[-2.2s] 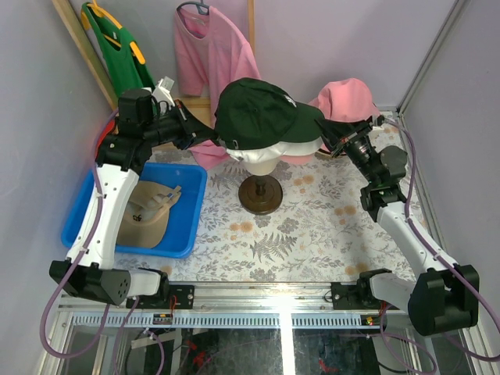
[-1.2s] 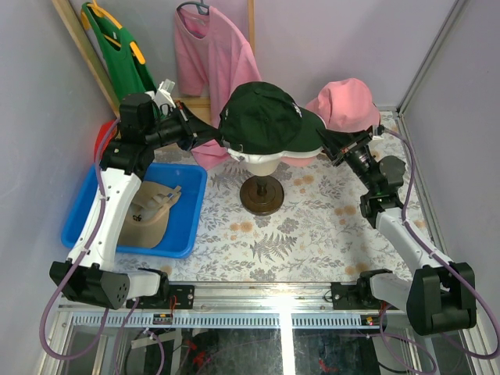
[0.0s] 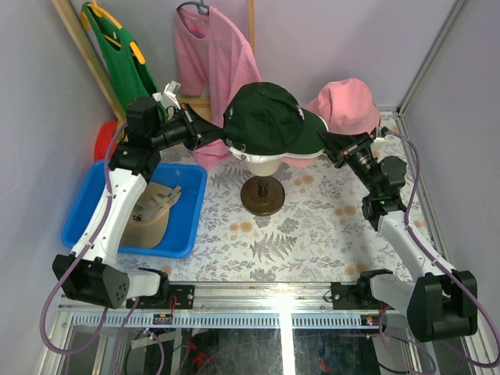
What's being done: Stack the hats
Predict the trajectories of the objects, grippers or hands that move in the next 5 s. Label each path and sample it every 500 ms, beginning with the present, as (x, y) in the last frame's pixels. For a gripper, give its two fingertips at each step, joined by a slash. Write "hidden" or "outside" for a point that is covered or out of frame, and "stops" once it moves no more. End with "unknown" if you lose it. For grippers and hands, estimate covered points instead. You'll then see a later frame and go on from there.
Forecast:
left gripper: (227, 132)/(226, 135) (229, 133)/(228, 138) (226, 131)/(222, 139) (220, 126)/(214, 137) (206, 124)/(199, 137) (181, 142)/(172, 157) (162, 171)/(152, 190) (149, 190)/(143, 210) (148, 193)/(144, 211) (148, 190)/(145, 206) (147, 189)/(145, 198)
right gripper: (317, 131)/(319, 135) (318, 134)/(319, 140) (321, 140)/(320, 146) (325, 145)/(321, 151) (328, 148)/(327, 155) (335, 148)/(337, 156) (335, 155)/(337, 161) (332, 162)/(334, 168) (330, 166)/(332, 170) stops

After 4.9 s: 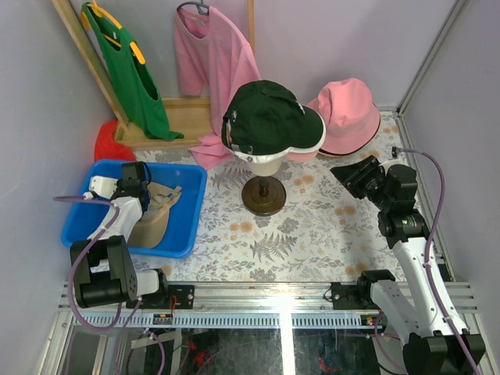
tan cap: (146, 213) (147, 210) (153, 192) (161, 162) (169, 134) (165, 124) (140, 125) (100, 134) (85, 129) (71, 130) (60, 156)
left gripper: (148, 189)/(145, 198) (142, 186)/(141, 193) (148, 165)/(147, 171) (158, 132)/(157, 135) (162, 107)/(161, 110) (144, 98)/(143, 101) (97, 93)/(97, 98) (50, 84)/(50, 89) (37, 76)/(37, 82) (25, 75)/(25, 81) (22, 98)/(22, 104)
right gripper: (330, 168)/(332, 173) (337, 163)/(339, 167) (348, 146)/(349, 150) (351, 105)/(352, 109) (330, 73)/(330, 77) (290, 77)/(289, 82) (232, 98)/(232, 105) (167, 123)/(164, 133) (146, 124)/(144, 140) (130, 127)/(129, 146) (123, 138)/(123, 152)

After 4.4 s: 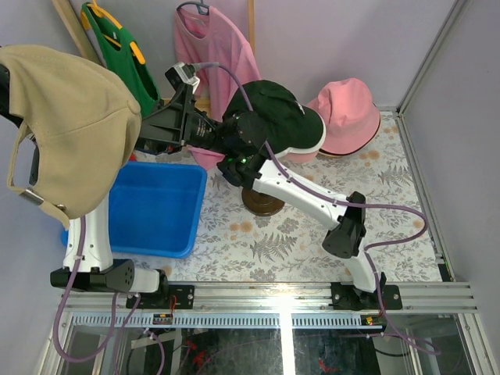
tan cap: (73, 127) (62, 152) (53, 173) (54, 168) (58, 161) (66, 135) (75, 125) (85, 142) (109, 140) (169, 118) (209, 110)
left gripper: (25, 72)/(25, 78) (22, 95)/(22, 101) (20, 112)/(20, 119) (21, 108)/(21, 114) (25, 102)/(25, 108) (41, 80)/(42, 86) (52, 73)/(54, 79) (54, 92)/(56, 97) (74, 92)/(76, 98) (131, 77)/(133, 82) (173, 77)/(174, 81)
right gripper: (131, 125)/(130, 145) (124, 136)/(124, 151) (118, 145)/(118, 156) (114, 143)/(114, 157) (119, 143)/(119, 157) (137, 140)/(136, 151) (152, 134)/(151, 142) (161, 123)/(161, 129) (176, 114)/(176, 119) (221, 94)/(223, 99) (251, 84)/(253, 88)

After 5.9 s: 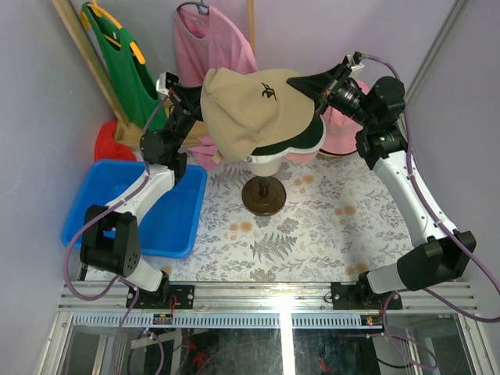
dark green cap: (270, 119) (270, 119) (270, 119) (270, 119) (271, 117) (287, 99) (319, 63) hidden hidden hidden (311, 90)
tan cap: (254, 110) (258, 111) (262, 111) (263, 107) (268, 103) (285, 86) (300, 65) (303, 71) (313, 66) (326, 89) (330, 122)
white cap: (272, 130) (272, 130) (272, 130) (272, 130) (273, 128) (286, 112) (314, 78) hidden hidden hidden (300, 89)
pink cap: (278, 138) (278, 138) (278, 138) (278, 138) (279, 136) (281, 133) hidden hidden hidden hidden (292, 91)
mannequin head stand: (264, 169) (264, 169) (264, 169) (264, 169) (264, 168) (270, 152) (280, 120) (270, 127) stops
left gripper: (216, 86)/(216, 90) (218, 88)/(218, 92) (217, 89)/(217, 93) (212, 89)/(211, 93) (210, 88)/(209, 93) (204, 78)/(206, 83) (191, 67)/(194, 72) (209, 96)/(209, 100) (221, 121)/(219, 126) (236, 128)/(237, 136) (252, 129)/(257, 142)
right gripper: (287, 80)/(288, 84) (289, 78)/(290, 82) (292, 78)/(293, 82) (296, 75)/(298, 79) (304, 76)/(306, 80) (325, 68)/(327, 72) (343, 57)/(344, 61) (345, 64)/(347, 68) (358, 58)/(360, 62) (370, 80)/(372, 84) (371, 112)/(373, 116)

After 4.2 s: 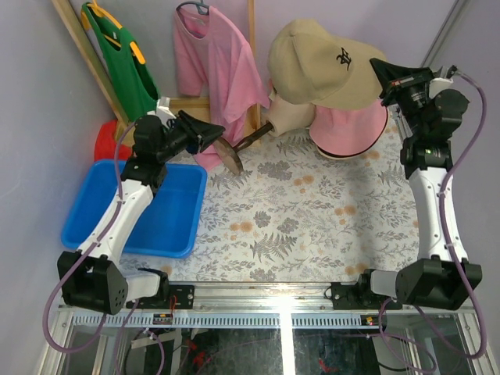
dark green cap: hidden hidden (311, 90) (311, 90) (311, 90) (311, 90) (314, 91) (311, 92) (307, 93) (303, 93) (299, 95)
tan cap: (323, 66) (327, 100) (331, 133) (331, 148) (332, 150) (333, 153) (332, 160) (332, 162) stops
white cap: hidden hidden (300, 89) (300, 89) (300, 89) (300, 89) (303, 90) (301, 92) (297, 93) (293, 94) (290, 96)
pink cap: hidden hidden (292, 91) (292, 91) (292, 91) (293, 92) (296, 93) (294, 94) (291, 96) (286, 97) (284, 98)
mannequin head stand: (270, 127) (270, 127) (270, 127) (270, 127) (270, 127) (271, 128) (274, 129) (274, 131) (272, 133) (269, 135) (267, 137)
left gripper: (226, 127)/(223, 132) (241, 129)/(244, 138) (257, 130)/(264, 144) (259, 125)/(266, 139) (259, 125)/(266, 139) (259, 126)/(266, 138) (265, 129)/(272, 138) (264, 131)/(271, 139) (262, 133)/(270, 141) (259, 135)/(267, 143) (257, 137)/(265, 145)
right gripper: (370, 59)/(372, 63) (370, 90)/(372, 94) (371, 122)/(373, 126) (368, 138)/(370, 142) (369, 140)/(370, 144) (369, 142)/(371, 146) (368, 149)/(368, 153) stops

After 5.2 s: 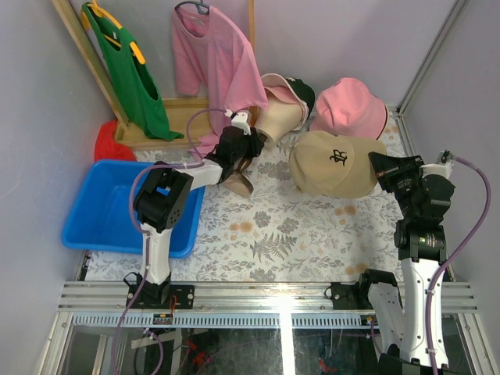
tan cap: (336, 165) (337, 166) (339, 166) (331, 111) (323, 48) (319, 36) (306, 51) (294, 63) (289, 64) (288, 65) (284, 66)
left gripper: (256, 138)/(264, 145) (256, 140)/(264, 147) (255, 142)/(263, 148) (255, 143)/(264, 149) (256, 144)/(265, 149) (256, 144)/(265, 149) (257, 143)/(266, 149) (259, 144)/(267, 149) (260, 146)/(268, 151) (257, 149)/(266, 153) (255, 151)/(264, 155)
right gripper: (369, 152)/(370, 156) (370, 153)/(371, 157) (371, 154)/(372, 158) (363, 98)/(365, 102) (354, 35)/(355, 39) (348, 23)/(349, 27) (331, 40)/(332, 44) (315, 54)/(316, 58) (307, 55)/(309, 59) (306, 56)/(307, 60) (304, 57)/(305, 61)

